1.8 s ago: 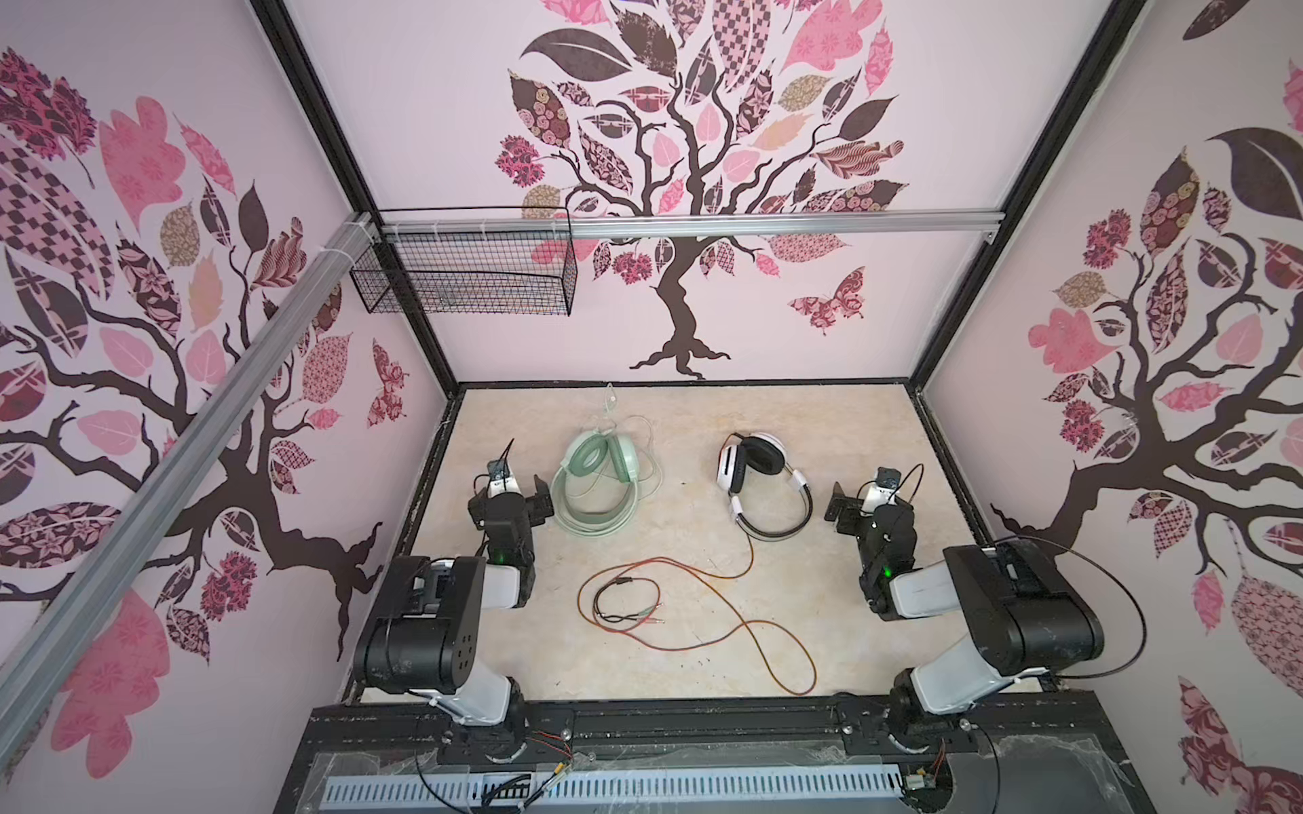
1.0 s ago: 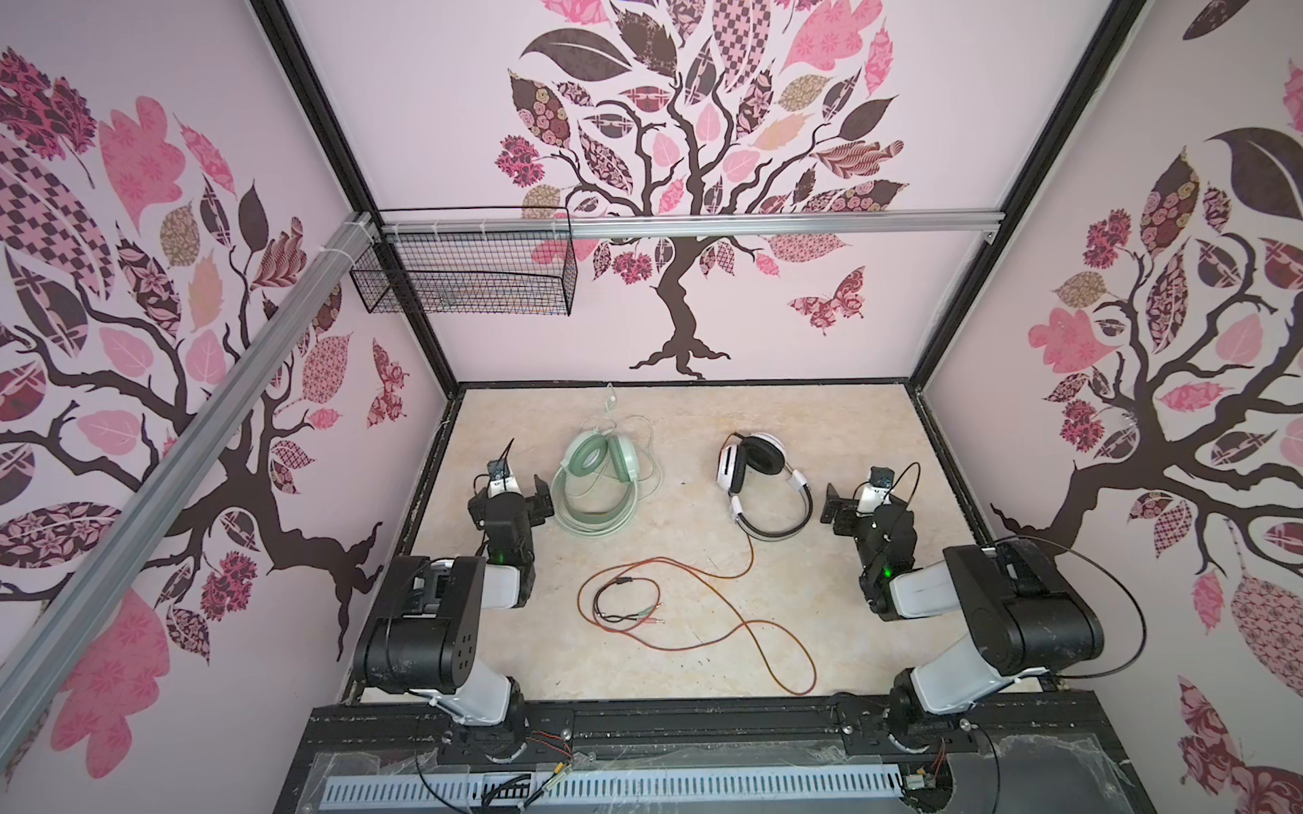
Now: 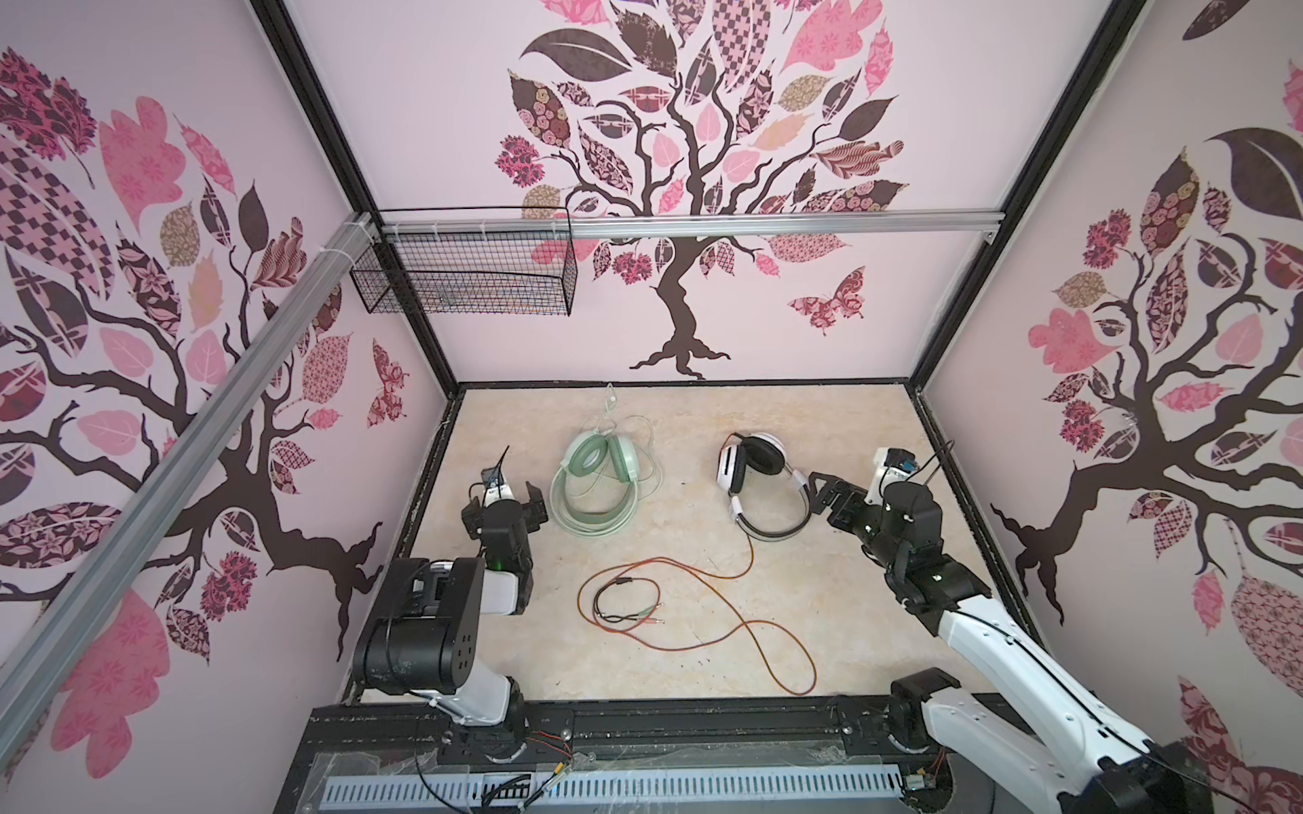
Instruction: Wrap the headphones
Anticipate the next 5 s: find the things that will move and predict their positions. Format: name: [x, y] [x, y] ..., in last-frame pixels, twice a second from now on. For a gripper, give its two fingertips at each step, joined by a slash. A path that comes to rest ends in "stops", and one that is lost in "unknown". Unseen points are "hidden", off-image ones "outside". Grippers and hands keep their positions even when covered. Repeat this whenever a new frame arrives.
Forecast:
mint green headphones: [599, 480] [599, 480] [599, 480] [603, 481] [626, 482] [649, 483] [670, 490] [676, 512] stops
robot's left gripper: [480, 497]/[528, 484] [466, 434]/[518, 408] [482, 497]/[533, 484] [504, 533]/[555, 526] [496, 533]/[549, 523] [497, 535]/[551, 519] [568, 555]/[606, 530] [603, 592]/[648, 563] [607, 587]/[650, 554] stops
robot's right gripper: [811, 476]/[852, 492] [725, 493]/[763, 489] [628, 476]/[669, 461] [602, 453]/[640, 442] [614, 462]/[634, 457] [662, 464]/[677, 460] [712, 480]/[728, 480] [717, 496]/[734, 497] [714, 507]/[732, 508] stops

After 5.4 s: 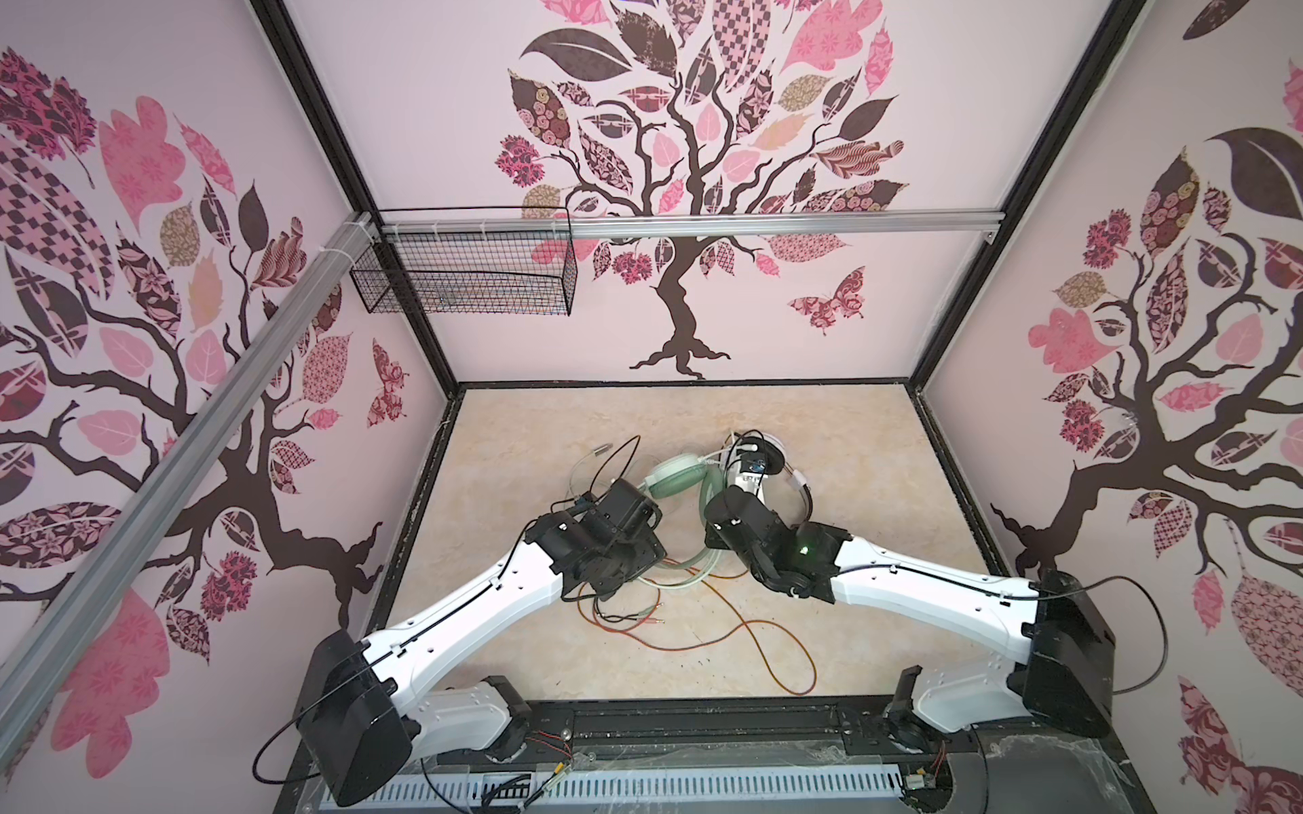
mint green headphones: [674, 513] [657, 516] [633, 521] [619, 556] [639, 552] [655, 525] [658, 524] [659, 531] [662, 547] [669, 568] [679, 576]
robot's left gripper: [621, 576]/[657, 551] [634, 566]/[642, 561] [577, 564]/[579, 563] [552, 580]/[554, 579] [574, 568]/[576, 568] [587, 533]/[589, 533] [594, 526]/[596, 526] [599, 524]/[600, 524] [596, 556]/[598, 556] [605, 577]/[606, 577] [618, 596]/[619, 596]
robot's right gripper: [712, 505]/[729, 506] [708, 504]/[731, 506] [710, 515]/[753, 494] [736, 501]/[767, 479] [736, 539]/[759, 519] [756, 557]/[780, 533] [719, 580]/[738, 543] [717, 550]/[722, 541] [754, 482]/[756, 480] [748, 426]/[751, 423] [707, 334]/[710, 331]

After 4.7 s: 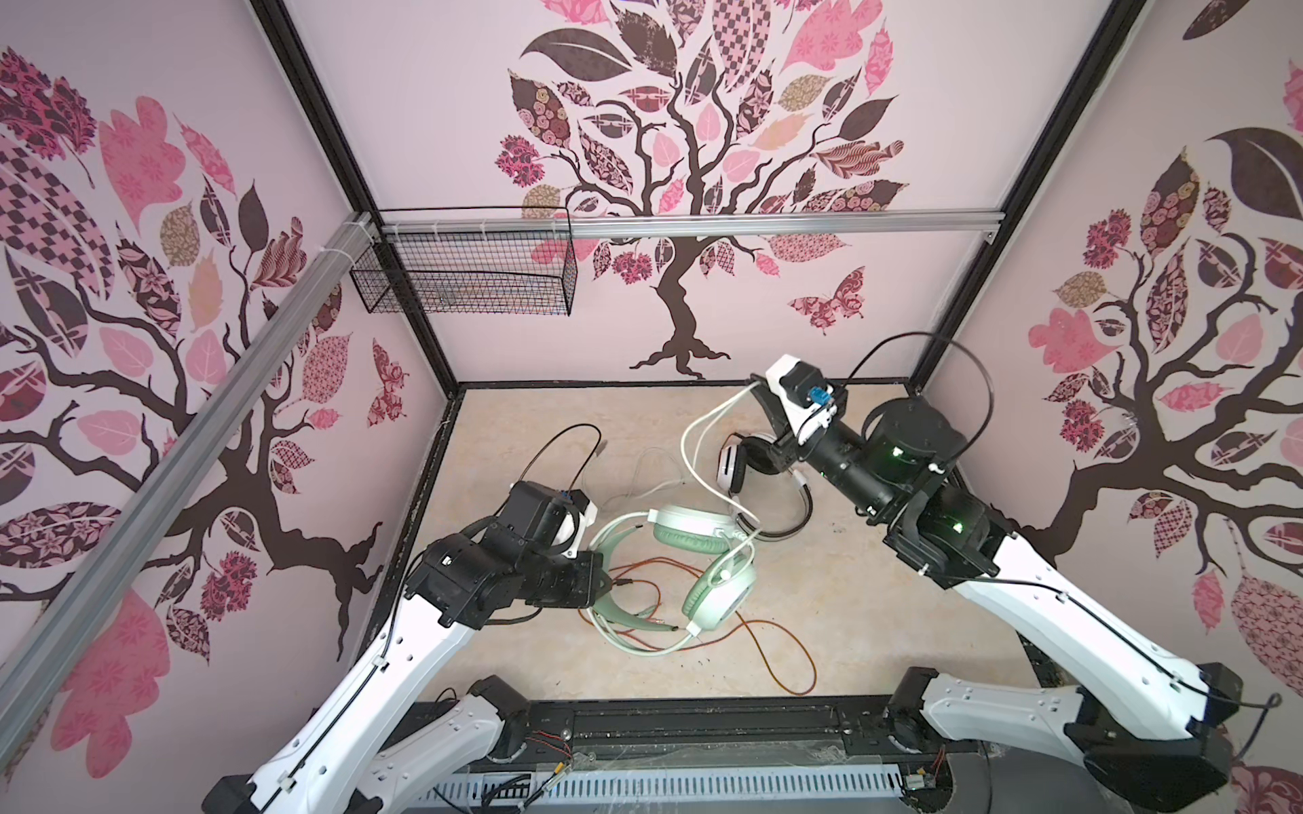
mint green headphones: [672, 576] [684, 576] [697, 586] [695, 590] [680, 553] [679, 543] [689, 537] [692, 537] [690, 535] [687, 523] [676, 495]
robot's left gripper: [609, 587]/[610, 587] [627, 593]/[628, 593] [642, 602]/[643, 602] [635, 604]/[636, 604] [610, 559]/[612, 559] [604, 548]/[606, 548] [613, 564]/[615, 564] [619, 569]/[621, 569] [614, 560]/[616, 560] [610, 553]/[612, 553] [606, 525]/[608, 524]
robot's right gripper: [747, 382]/[749, 379] [634, 380]/[636, 377] [604, 345]/[606, 342] [646, 420]/[678, 381] [721, 499]/[759, 471] [722, 568]/[742, 534] [693, 576]/[704, 541] [676, 553]/[686, 518] [679, 525]/[680, 523] [692, 526]/[694, 524] [704, 542]/[706, 540]

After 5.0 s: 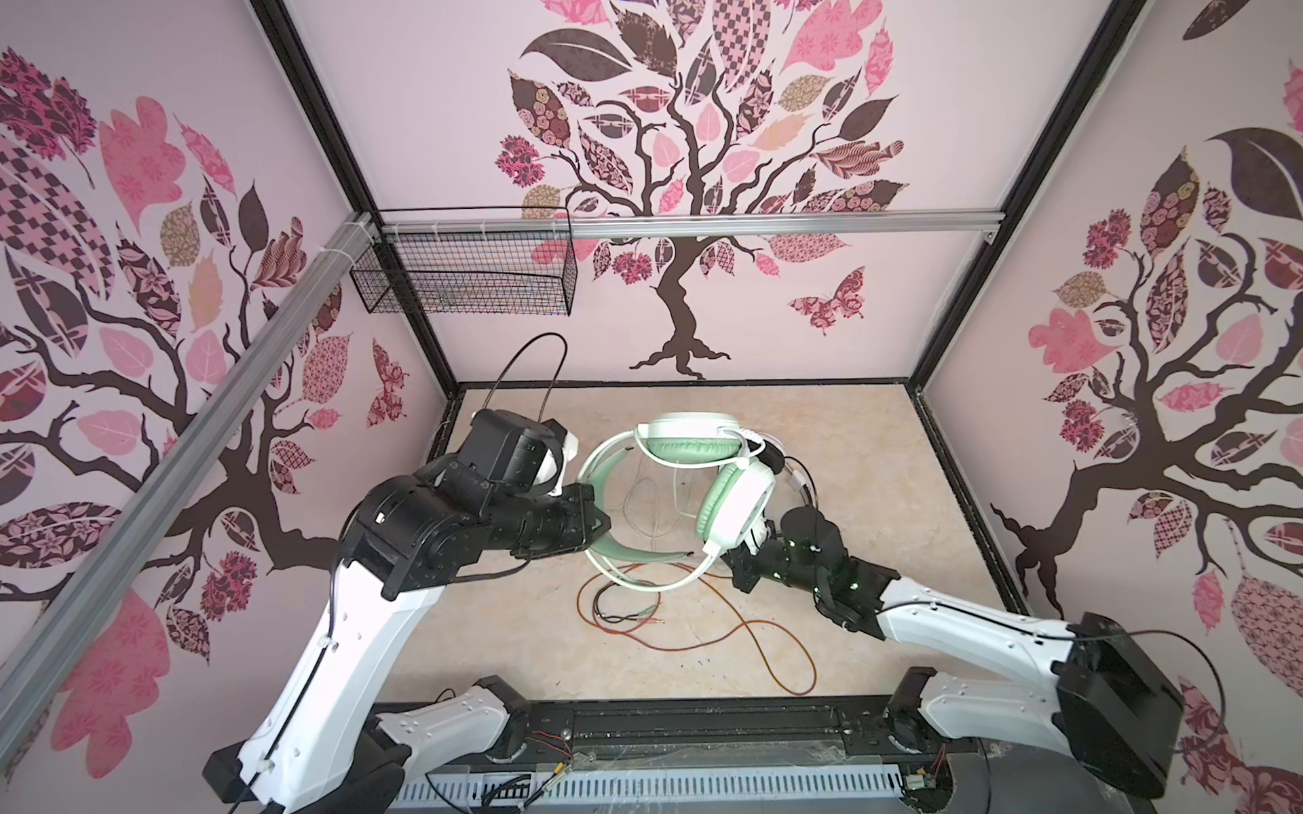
mint green headphones: [676, 495] [664, 464] [639, 446] [629, 465] [632, 486] [637, 484] [637, 490] [634, 490] [630, 460] [626, 410] [626, 368]
robot's left gripper: [606, 525]/[608, 524] [583, 484]/[585, 484] [572, 473]/[574, 472] [549, 484]/[551, 484] [557, 498]/[559, 498] [563, 495]/[565, 495] [563, 505]/[565, 505] [559, 508]/[561, 508] [553, 476]/[555, 475] [549, 457]/[551, 457] [537, 382]/[539, 381]
robot's right gripper: [704, 542]/[706, 540] [711, 574]/[712, 572] [709, 581]/[710, 579] [704, 571]/[706, 569] [668, 568]/[669, 565] [649, 550]/[650, 547] [636, 487]/[644, 469] [672, 460]/[695, 436] [753, 560]/[779, 550] [700, 584]/[723, 582] [670, 533]/[692, 525]

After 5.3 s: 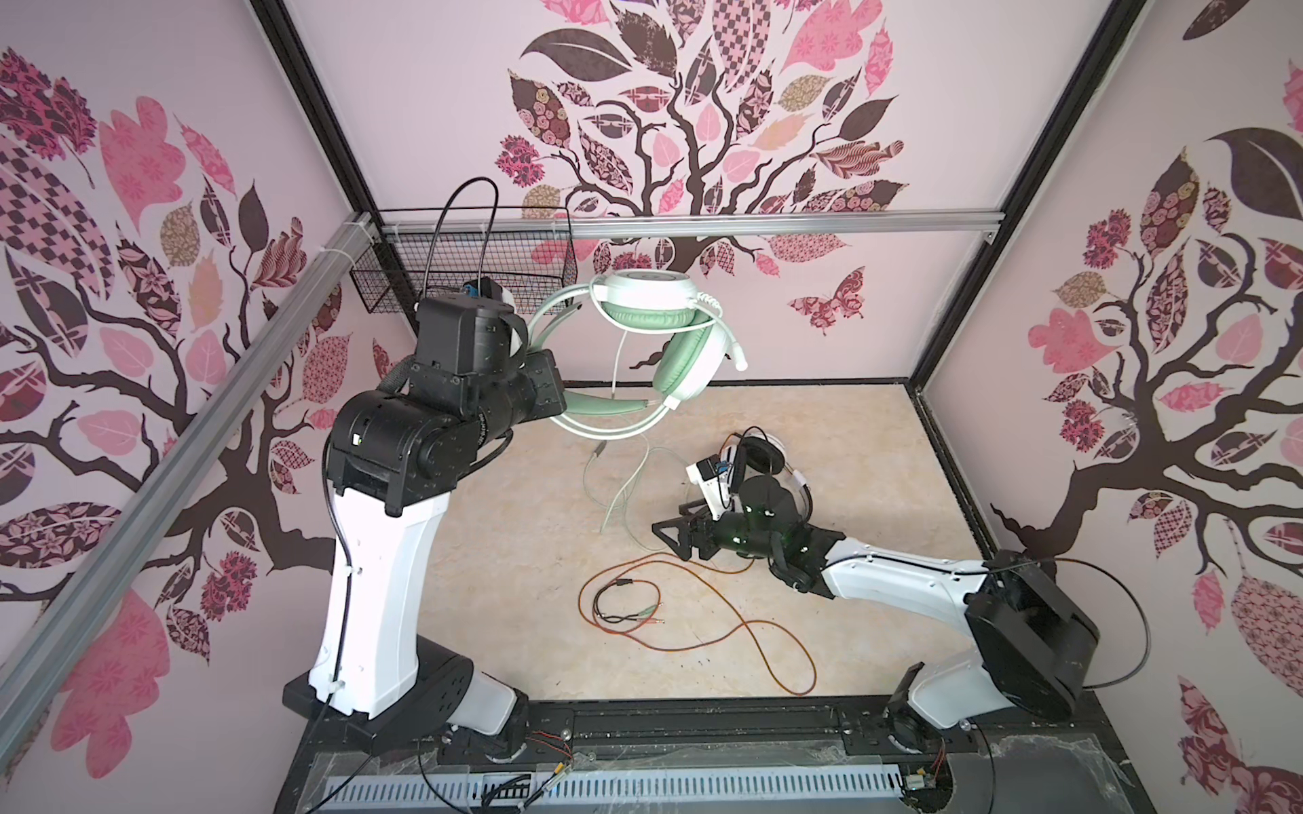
mint green headphones: [631, 350] [633, 350] [627, 348] [627, 346] [625, 344] [623, 342] [607, 332] [590, 322] [582, 327] [586, 356] [591, 385]
robot's left gripper: [545, 373]/[547, 373] [547, 372]/[549, 372] [543, 372]/[545, 371] [542, 371]/[545, 371] [542, 371]/[544, 371] [540, 367]/[542, 366] [522, 353]/[524, 352] [514, 350]/[516, 349] [506, 351]/[508, 350] [500, 360]/[502, 359] [510, 405]/[512, 404]
robot's right gripper: [652, 529]/[678, 511] [633, 528]/[649, 506] [606, 506]/[617, 488] [589, 513]/[599, 497] [561, 520]/[569, 509] [600, 573]/[601, 572] [640, 597]/[641, 595] [696, 590]/[697, 588] [733, 559]/[734, 556] [752, 541]/[754, 538] [753, 481]/[755, 478]

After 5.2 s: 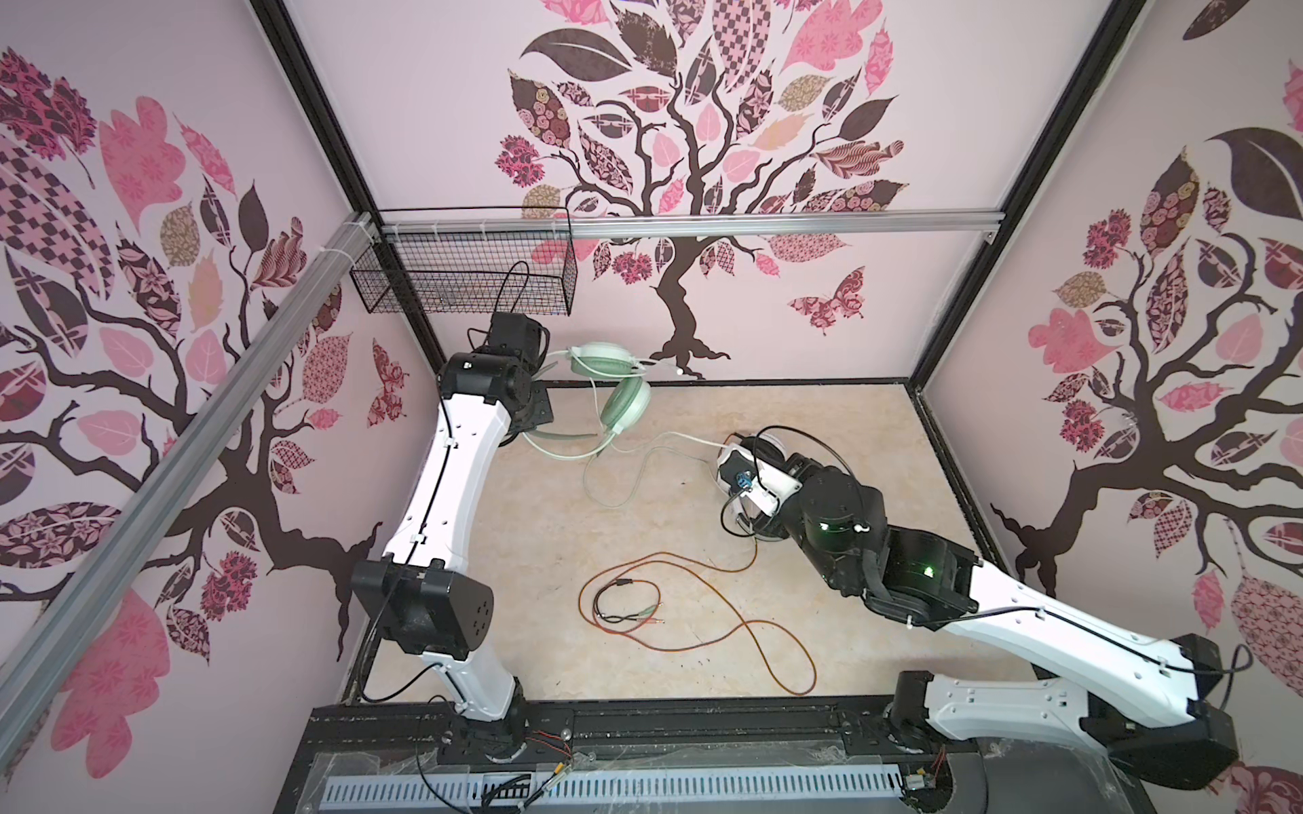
mint green headphones: [592, 397] [617, 447] [638, 481] [661, 522] [667, 551] [669, 560] [659, 548] [657, 506] [656, 481] [655, 456] [654, 435]
robot's left gripper: [516, 417]/[518, 417] [551, 457]/[553, 457] [573, 479]/[575, 479] [595, 517]/[597, 518] [593, 552]/[595, 552] [599, 560]/[601, 560] [582, 548]/[584, 548] [571, 508]/[573, 508] [557, 459]/[559, 459] [558, 445]/[561, 445] [560, 444]/[562, 444]
robot's right gripper: [755, 456]/[757, 453] [743, 428]/[746, 425] [723, 414]/[725, 411] [694, 409]/[695, 406] [691, 413]/[693, 410] [687, 421]/[688, 418] [675, 426]/[676, 424] [648, 469]/[671, 438] [669, 545]/[691, 509] [674, 556]/[696, 523] [645, 546]/[663, 522]

